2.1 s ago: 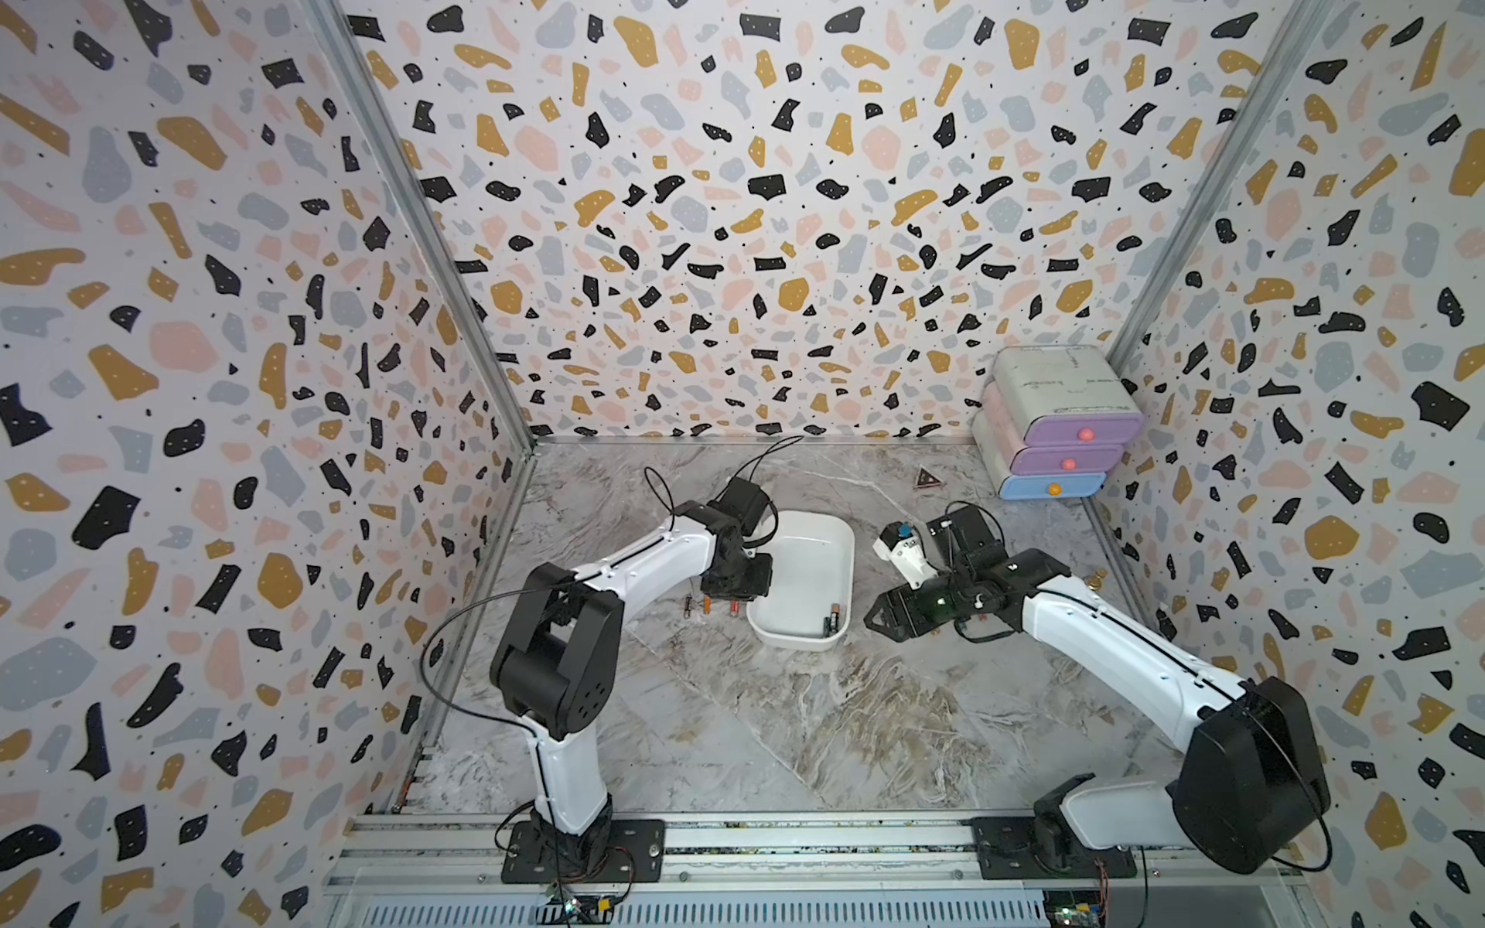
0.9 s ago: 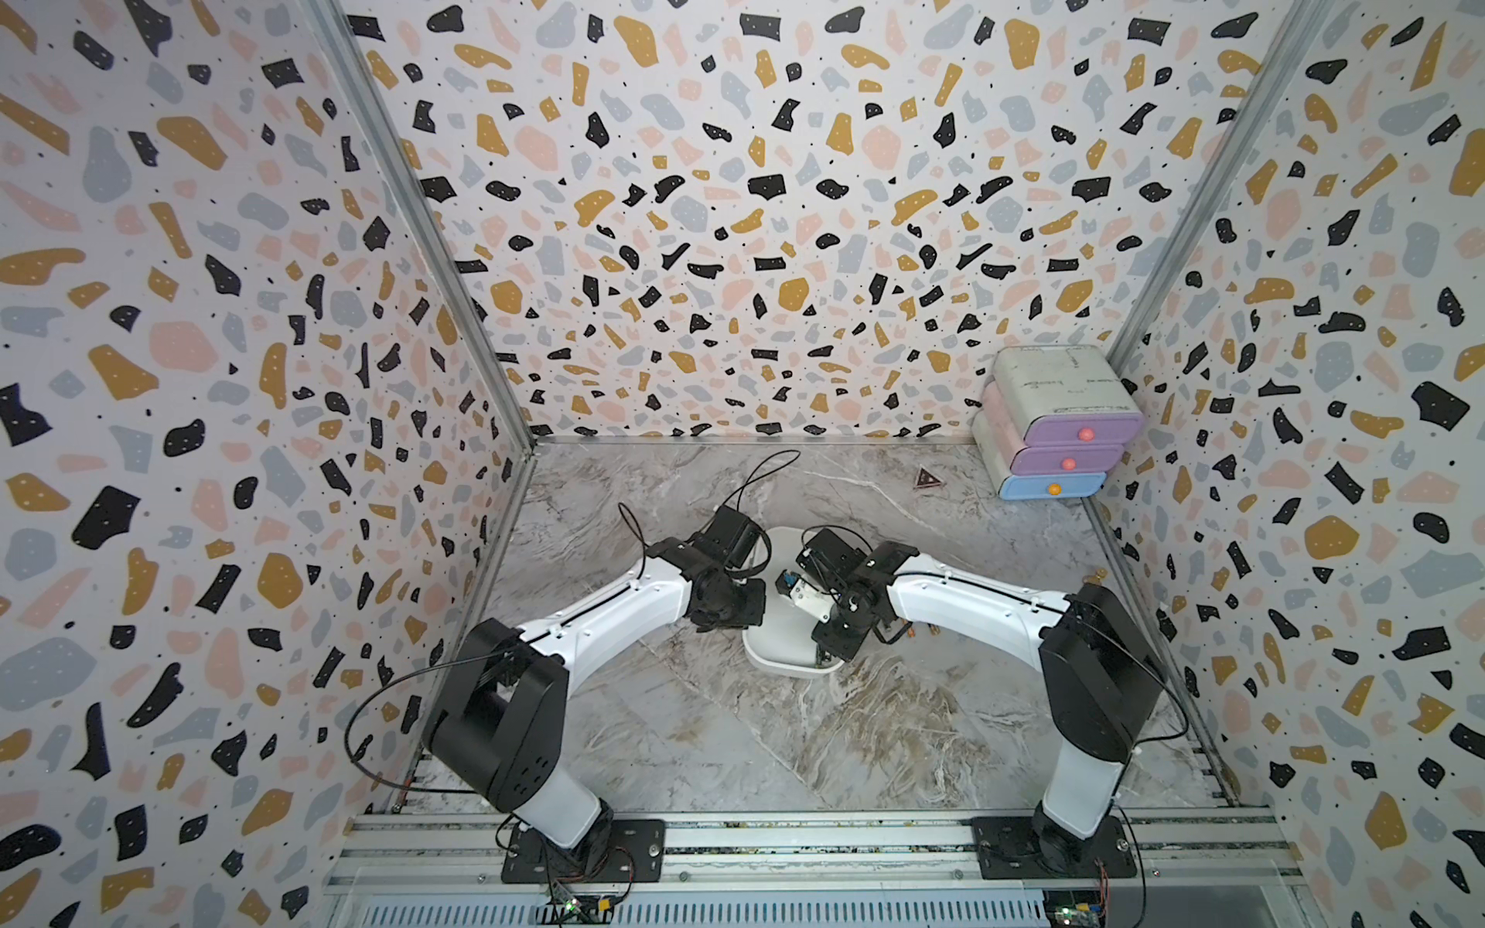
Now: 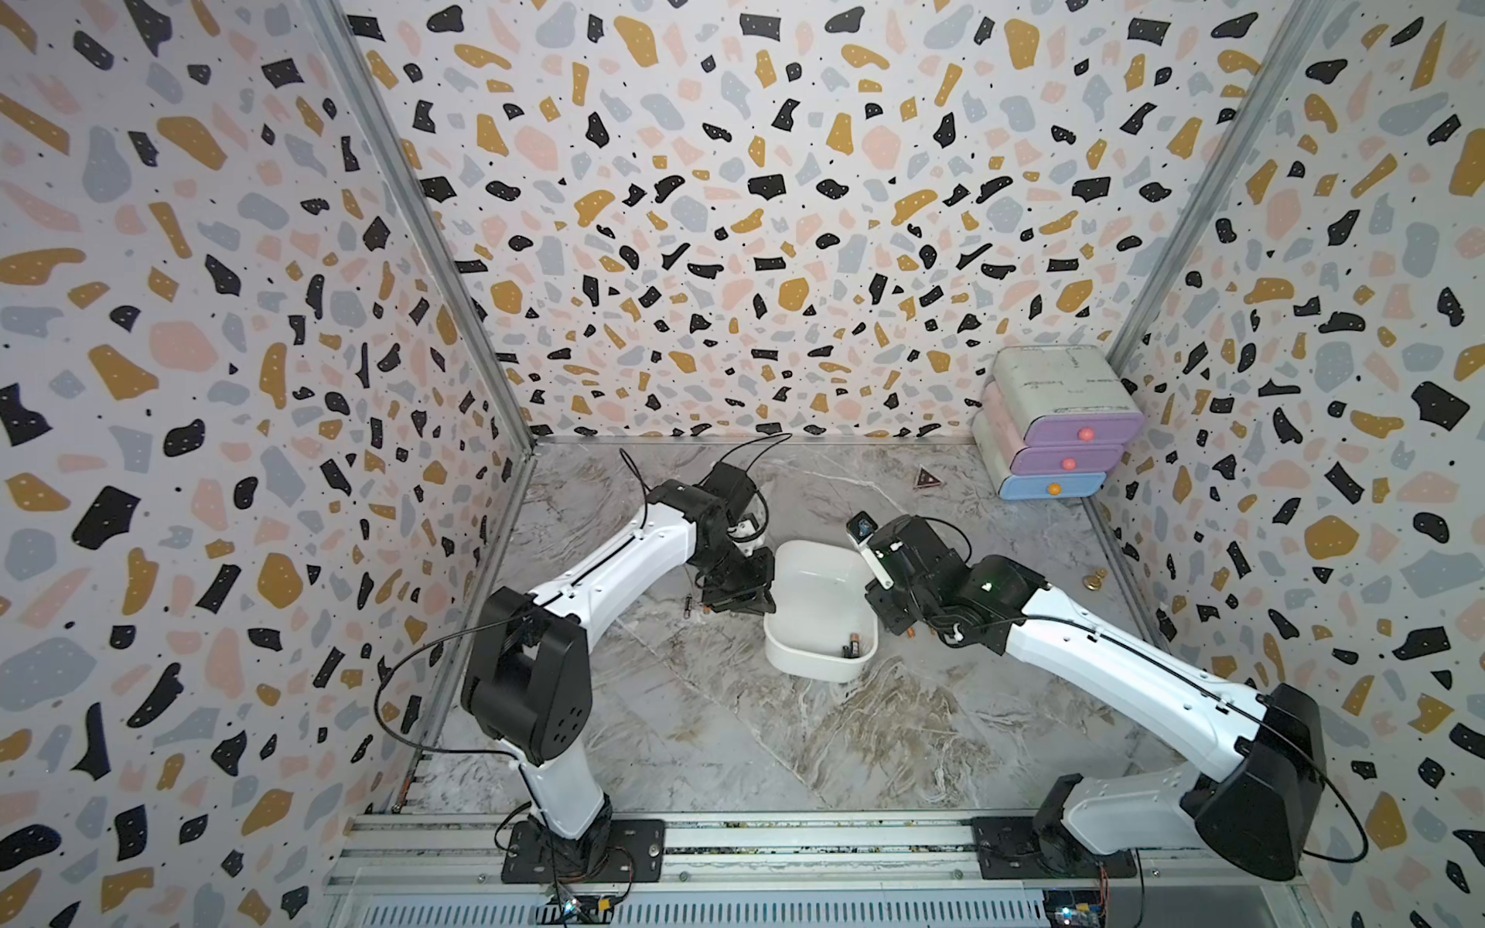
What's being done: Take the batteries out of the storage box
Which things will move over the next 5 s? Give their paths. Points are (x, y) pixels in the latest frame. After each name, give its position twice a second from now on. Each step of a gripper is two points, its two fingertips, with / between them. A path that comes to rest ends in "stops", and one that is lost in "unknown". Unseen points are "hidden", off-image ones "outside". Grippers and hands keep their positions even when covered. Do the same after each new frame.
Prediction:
black and copper battery: (854, 643) hidden (770, 617) (780, 619) hidden hidden hidden (914, 578) (905, 587) stops
dark green-black battery: (847, 650) (828, 641) (786, 635) stops
left gripper: (773, 608)/(761, 612) (773, 620)/(761, 623) (766, 621)/(753, 623) (762, 609)/(745, 612) (745, 596)/(724, 606) (737, 608)/(716, 617) (719, 597)/(704, 612) (722, 598)/(706, 612) (736, 606)/(720, 620) (776, 595)/(758, 609) (825, 618)/(808, 629)
right gripper: (872, 606)/(891, 629) (839, 625)/(860, 644) (813, 625)/(832, 643) (796, 614)/(814, 629) (782, 624)/(798, 626) (782, 626)/(794, 628) (793, 606)/(805, 608) (885, 580)/(898, 581) (898, 583)/(913, 583) (903, 566)/(921, 570) (932, 559)/(945, 576)

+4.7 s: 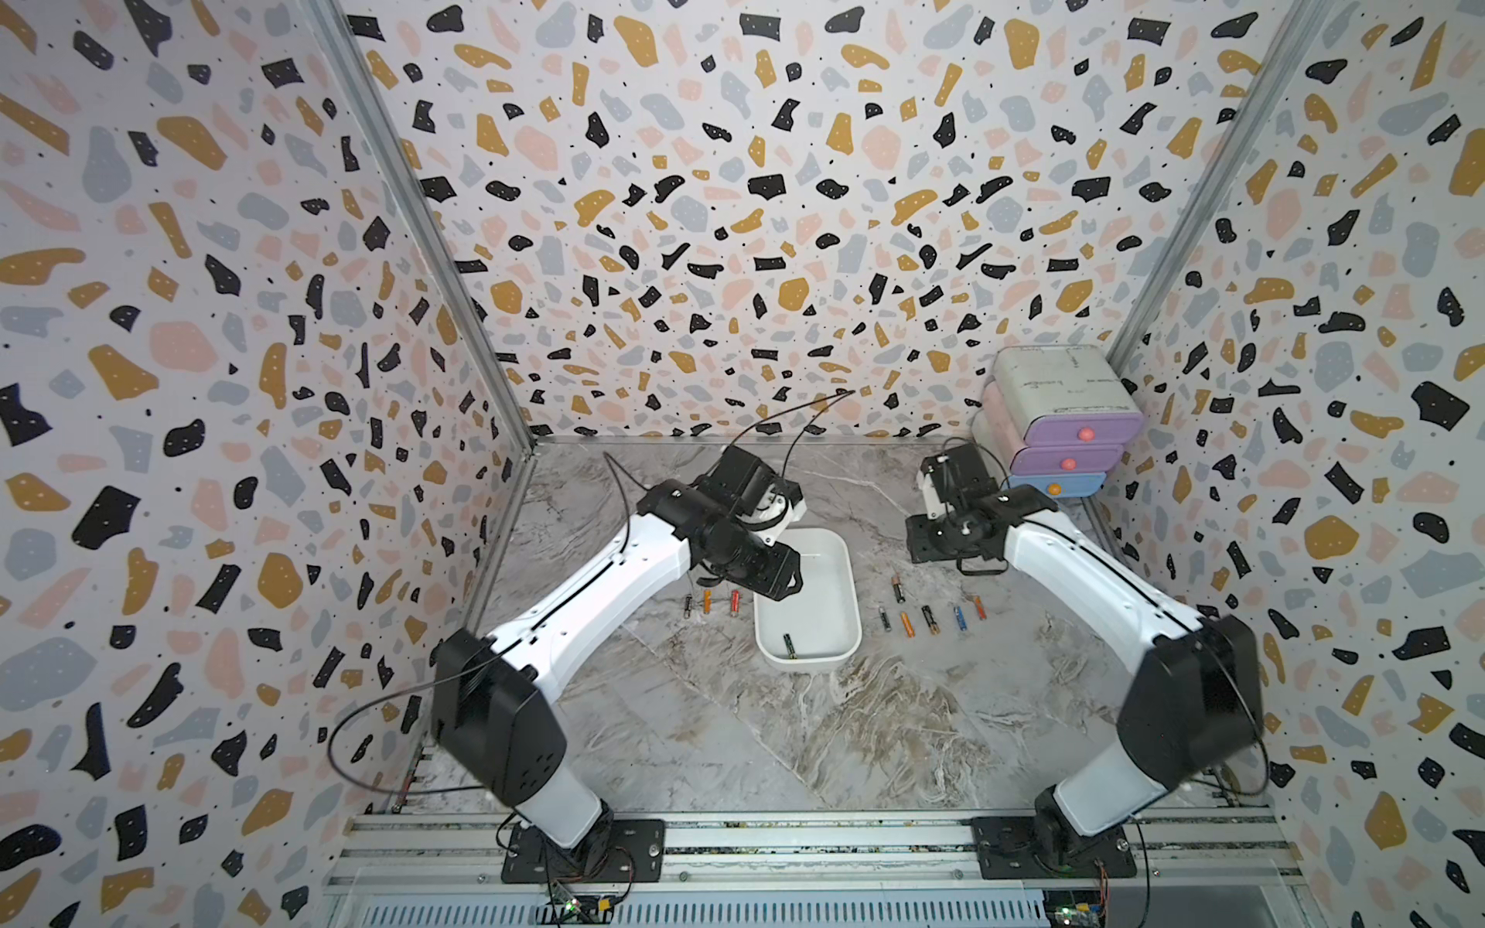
left gripper: (798, 585)/(780, 599) (842, 640)/(826, 650) (845, 640)/(828, 652) (847, 642)/(830, 653) (846, 630)/(828, 642) (840, 612)/(820, 627) (832, 631)/(810, 644) (825, 653)/(801, 662) (821, 650)/(798, 657) (833, 608)/(812, 622) (761, 602)/(741, 606)
right gripper: (910, 552)/(928, 559) (947, 564)/(956, 587) (951, 571)/(961, 594) (953, 571)/(962, 594) (955, 570)/(964, 594) (956, 568)/(965, 594) (953, 568)/(962, 594) (949, 568)/(958, 593) (949, 566)/(958, 592) (947, 566)/(956, 592) (889, 626)/(904, 642)

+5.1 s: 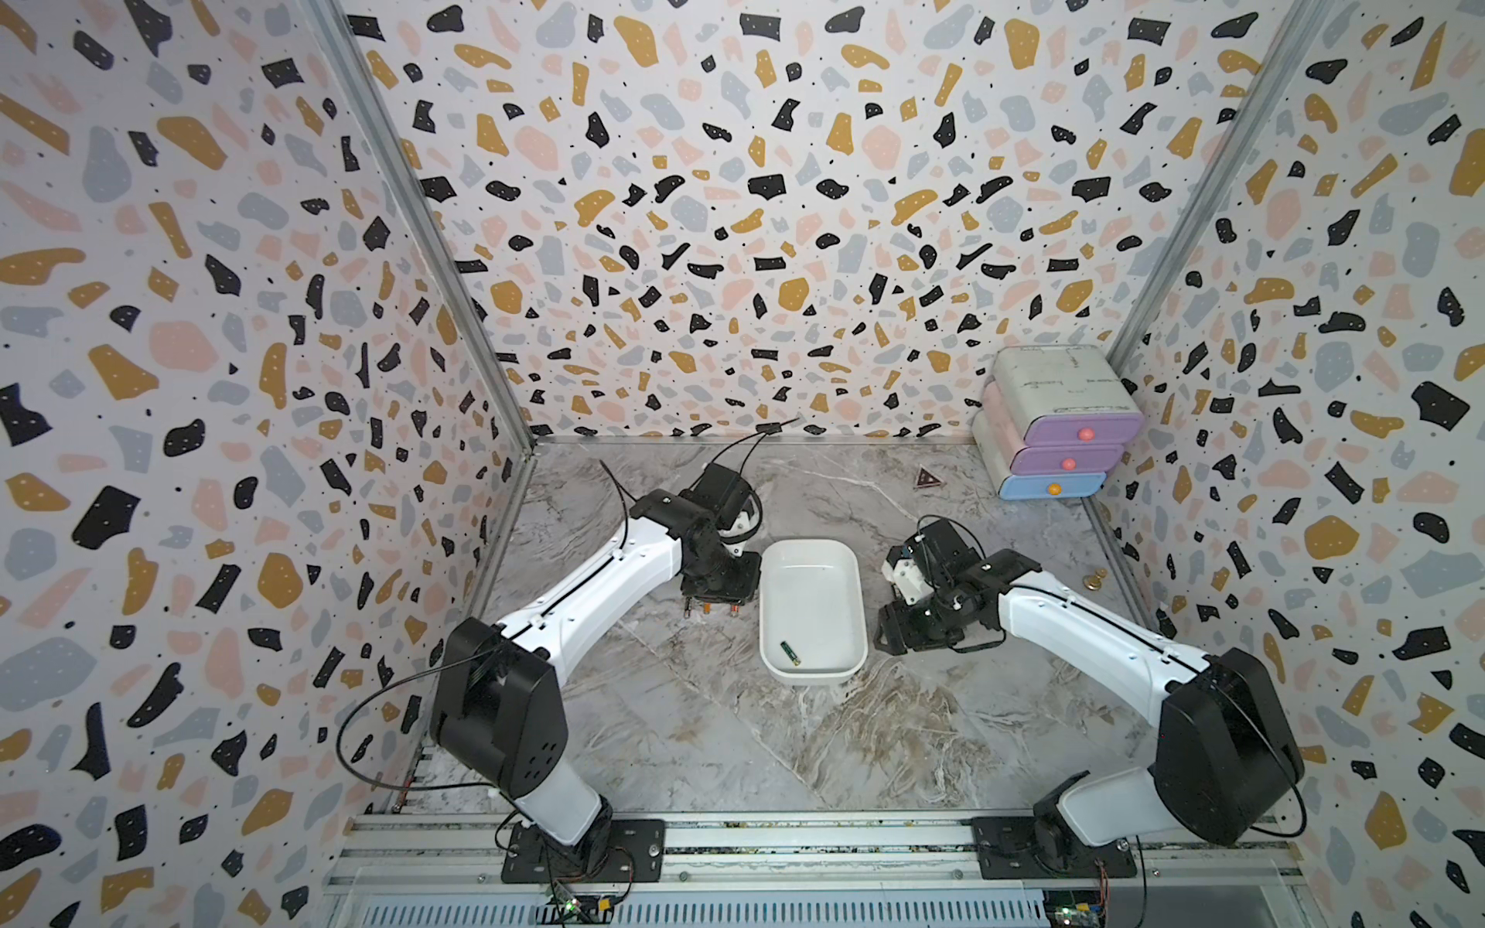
white storage box: (812, 610) (812, 610) (815, 608) (828, 600) (858, 613) (844, 621) (833, 582) (859, 575) (845, 597) (794, 608) (783, 600)
dark green-black battery: (789, 652) (789, 652) (793, 652) (808, 650) (840, 661) (817, 655) (793, 594) (819, 569) (807, 592) (757, 593) (752, 580)
right gripper: (877, 638)/(893, 652) (865, 630)/(881, 640) (858, 617)/(874, 622) (865, 591)/(880, 590) (886, 591)/(899, 588) (873, 598)/(887, 593) (866, 568)/(880, 564) (879, 566)/(893, 562) (868, 588)/(882, 585) (831, 613)/(845, 614) (825, 617)/(840, 619)

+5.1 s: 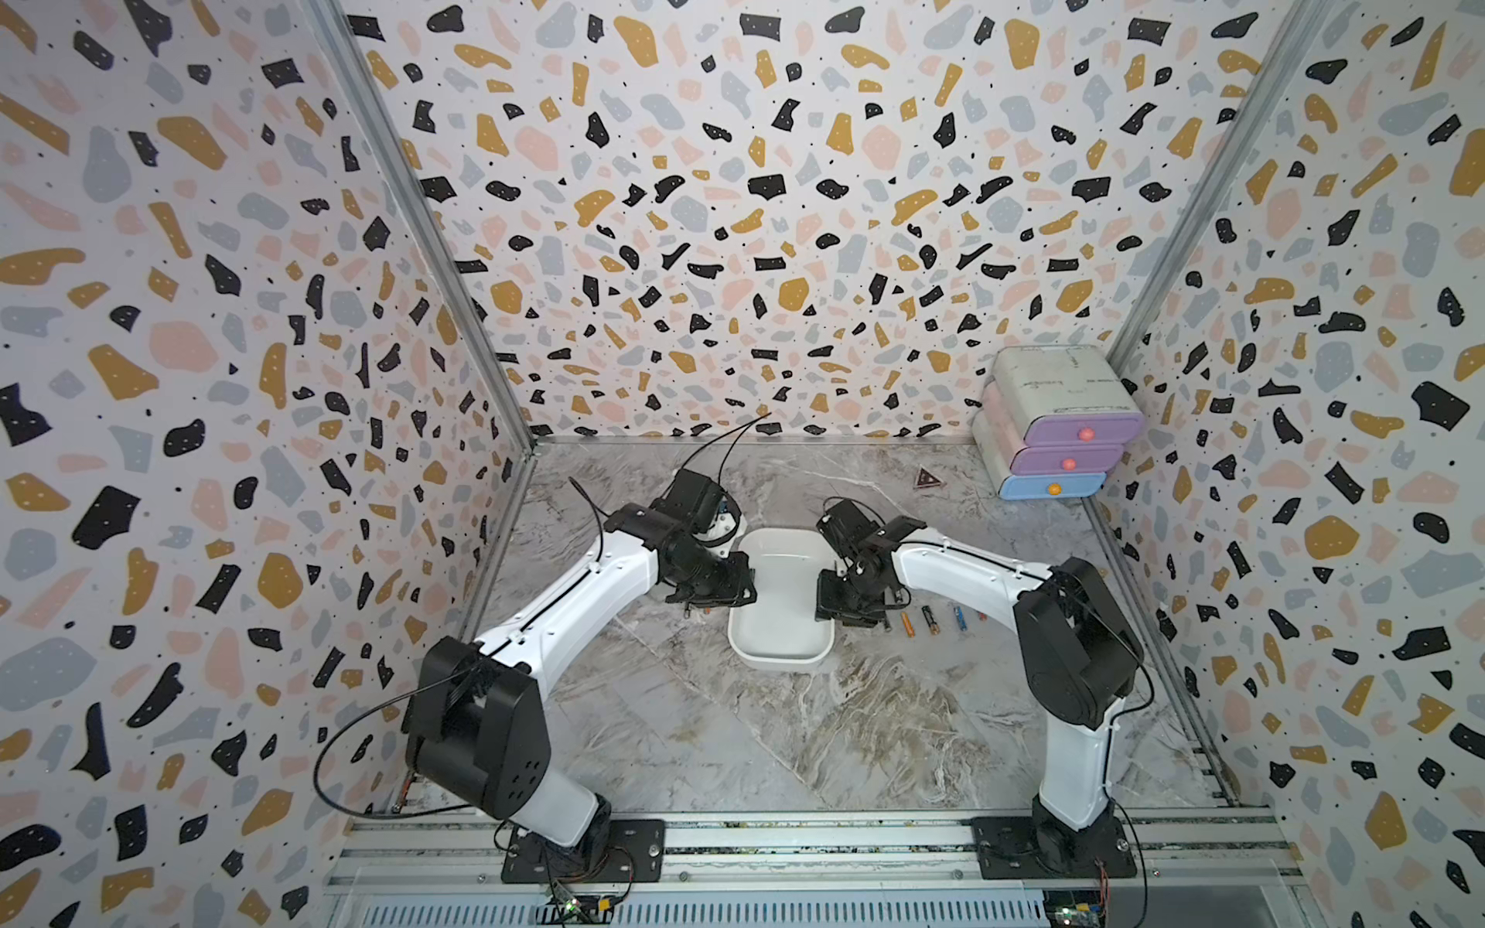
dark green-black battery: (752, 578) (752, 578) (752, 578) (752, 578) (753, 578) (764, 582) (771, 584) (774, 586) (775, 589) hidden (652, 578)
left gripper: (752, 599)/(731, 606) (775, 566)/(747, 566) (776, 572)/(750, 571) (777, 578)/(752, 576) (777, 584)/(753, 582) (777, 579)/(763, 578) (779, 580)/(767, 580) (781, 584)/(769, 584) (738, 557)/(727, 558) (665, 537)/(654, 538) (657, 575)/(645, 575)
right gripper: (824, 617)/(840, 619) (855, 576)/(867, 590) (905, 578)/(915, 598) (943, 582)/(952, 607) (962, 587)/(971, 615) (974, 587)/(983, 617) (985, 586)/(994, 617) (993, 585)/(1002, 617) (978, 586)/(988, 617) (931, 591)/(944, 617) (865, 606)/(884, 624)

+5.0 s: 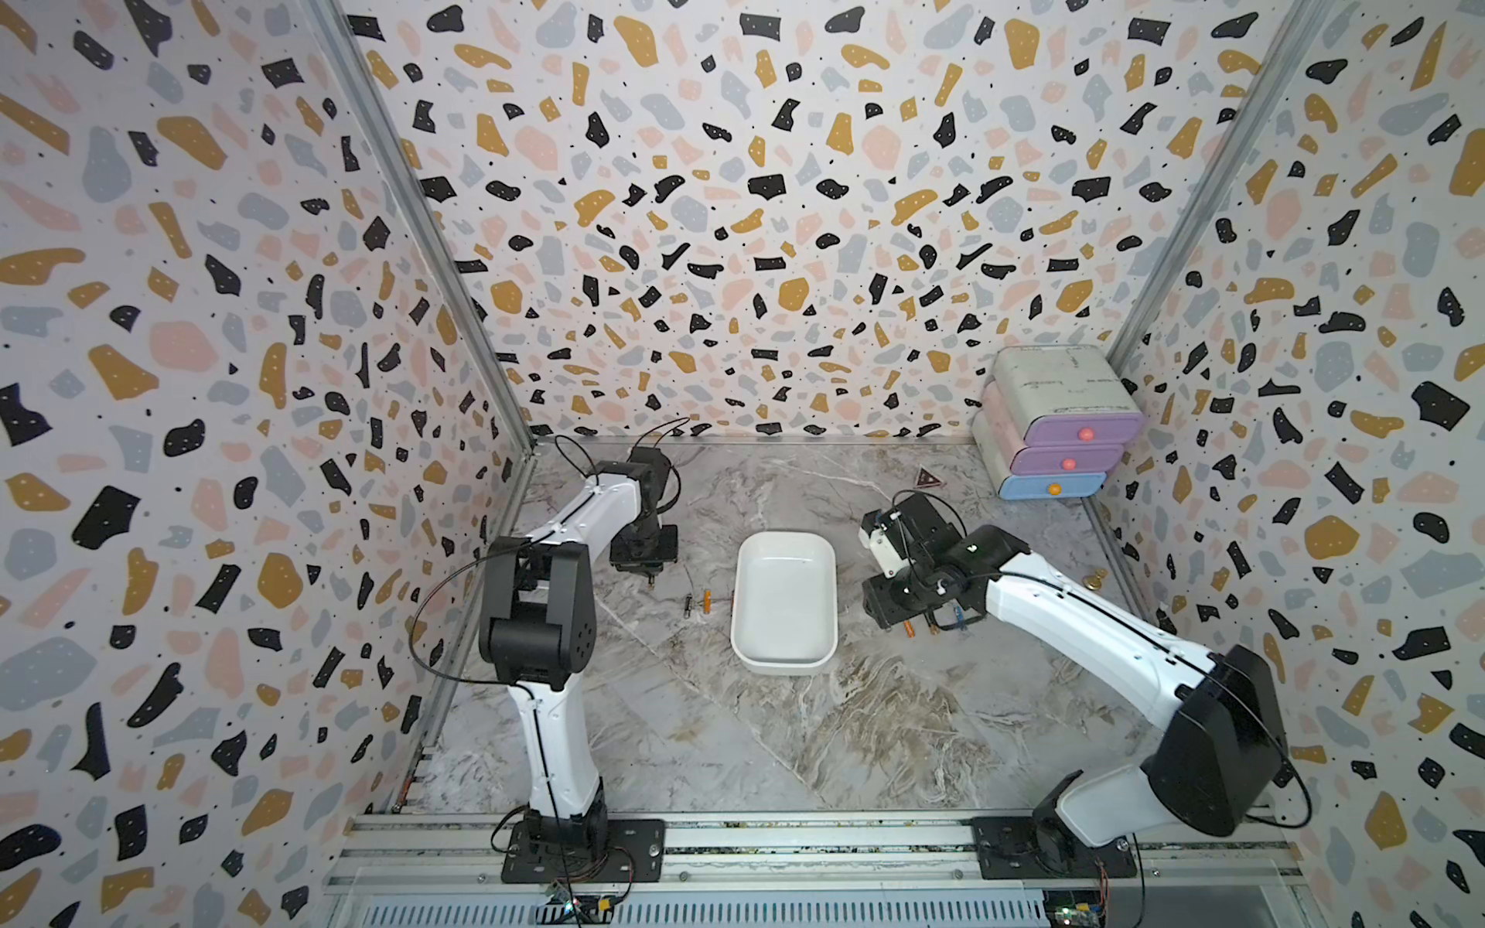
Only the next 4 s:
white storage box: (784, 601) (784, 601) (784, 601) (798, 601) (819, 596) stops
left gripper: (657, 575)/(645, 575) (659, 582)/(647, 582) (664, 589)/(647, 589) (671, 571)/(640, 575) (650, 545)/(617, 552) (653, 565)/(621, 574) (634, 557)/(564, 575) (644, 557)/(558, 566) (656, 585)/(574, 588)
right gripper: (865, 606)/(884, 624) (826, 599)/(840, 610) (824, 596)/(838, 599) (826, 596)/(840, 596) (842, 587)/(856, 587) (846, 594)/(860, 594) (915, 550)/(937, 566) (967, 581)/(1028, 587) (970, 597)/(1048, 599)

